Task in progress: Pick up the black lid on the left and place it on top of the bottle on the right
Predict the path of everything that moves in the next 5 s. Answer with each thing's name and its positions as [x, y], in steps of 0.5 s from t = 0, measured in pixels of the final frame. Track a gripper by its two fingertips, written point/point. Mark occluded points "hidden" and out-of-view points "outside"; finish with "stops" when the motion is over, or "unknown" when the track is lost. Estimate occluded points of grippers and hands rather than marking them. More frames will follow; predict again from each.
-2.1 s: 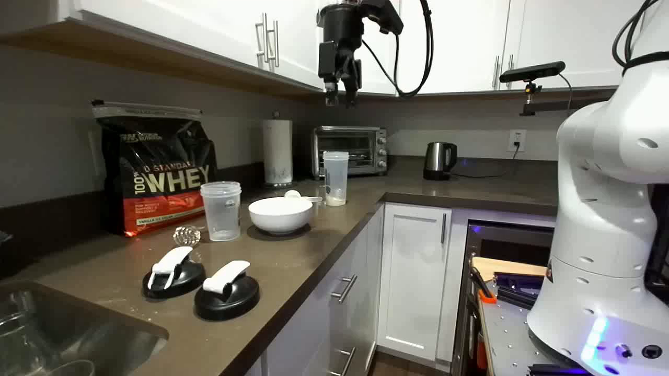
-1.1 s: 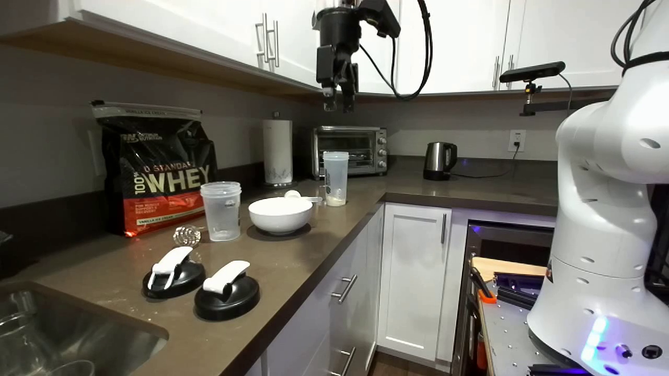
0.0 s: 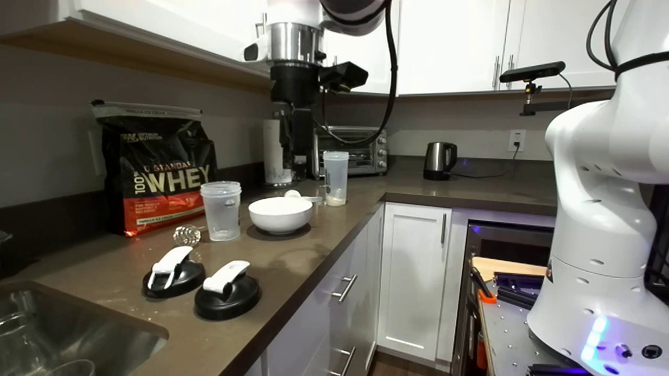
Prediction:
gripper: [289, 170]/[298, 179] [285, 176]/[297, 186] [270, 180]/[287, 193] [234, 197]/[264, 212] [219, 229]/[263, 240] [226, 255]/[268, 264] [220, 257]/[263, 265] [215, 259]/[250, 267] [224, 262]/[248, 267] [223, 261]/[255, 267] [222, 265]/[253, 271]

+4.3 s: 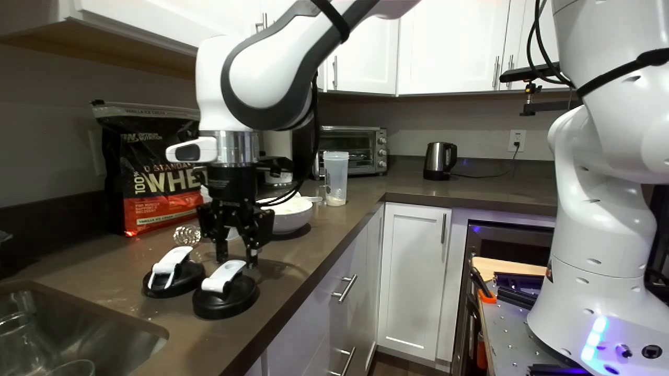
black lid with white flip cap: [226, 291] [224, 291] [223, 291] [232, 271] [247, 236] [262, 202] [278, 177] [293, 155] [304, 145] [314, 141] [323, 140]
gripper: [224, 262]/[251, 268] [223, 263]/[253, 270] [221, 268]/[249, 273] [225, 270]/[242, 273] [238, 242]/[254, 246] [267, 192]/[280, 195] [285, 157]/[294, 160] [302, 143]/[308, 146] [314, 136]/[317, 139] [324, 134]/[324, 137] [336, 135]/[335, 137]

